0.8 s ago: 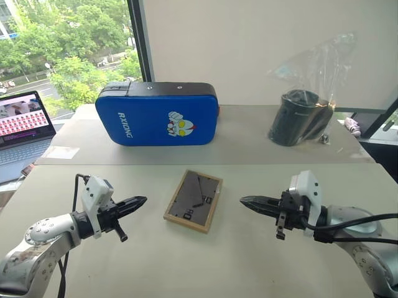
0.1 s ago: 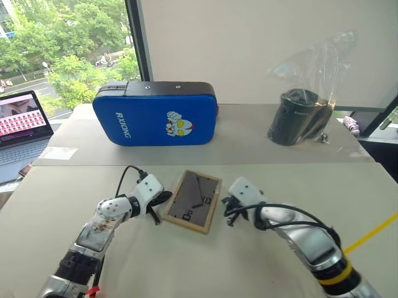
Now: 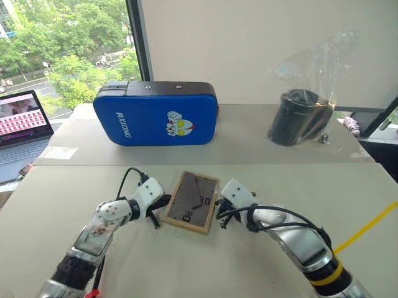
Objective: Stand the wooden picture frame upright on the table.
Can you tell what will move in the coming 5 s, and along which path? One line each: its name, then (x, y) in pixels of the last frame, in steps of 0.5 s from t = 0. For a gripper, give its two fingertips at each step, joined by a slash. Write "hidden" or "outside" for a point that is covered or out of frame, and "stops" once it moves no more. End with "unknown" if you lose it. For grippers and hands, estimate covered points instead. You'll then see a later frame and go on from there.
wooden picture frame: (191, 202) (191, 207) (190, 212) (190, 215) (188, 214) (189, 214) (191, 214) stops
left gripper: (172, 196)/(171, 199) (165, 202)/(163, 211) (157, 208)/(156, 224) (162, 211)/(159, 229) (177, 213)/(171, 228) (184, 215)/(178, 228) (186, 215)/(181, 227) (187, 216)/(183, 227) (189, 217)/(185, 228) (188, 216)/(184, 227) (188, 214)/(183, 225)
right gripper: (215, 203)/(217, 202) (215, 211)/(217, 209) (215, 218)/(217, 217) (214, 224)/(215, 223) (211, 225)/(213, 224) (204, 222)/(207, 217) (194, 216)/(199, 205) (178, 216)/(191, 199) (196, 206)/(204, 196) (225, 203)/(230, 217) (219, 205)/(221, 228)

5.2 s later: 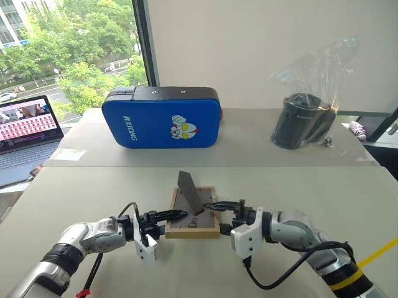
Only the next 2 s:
wooden picture frame: (193, 212) (187, 207) (216, 168) (218, 182) (218, 182)
left gripper: (188, 213)/(183, 225) (185, 202)/(179, 229) (154, 196)/(169, 218) stops
right gripper: (205, 206)/(206, 225) (203, 206)/(201, 218) (228, 176)/(229, 166) (227, 183)/(232, 178) (238, 184)/(246, 175)

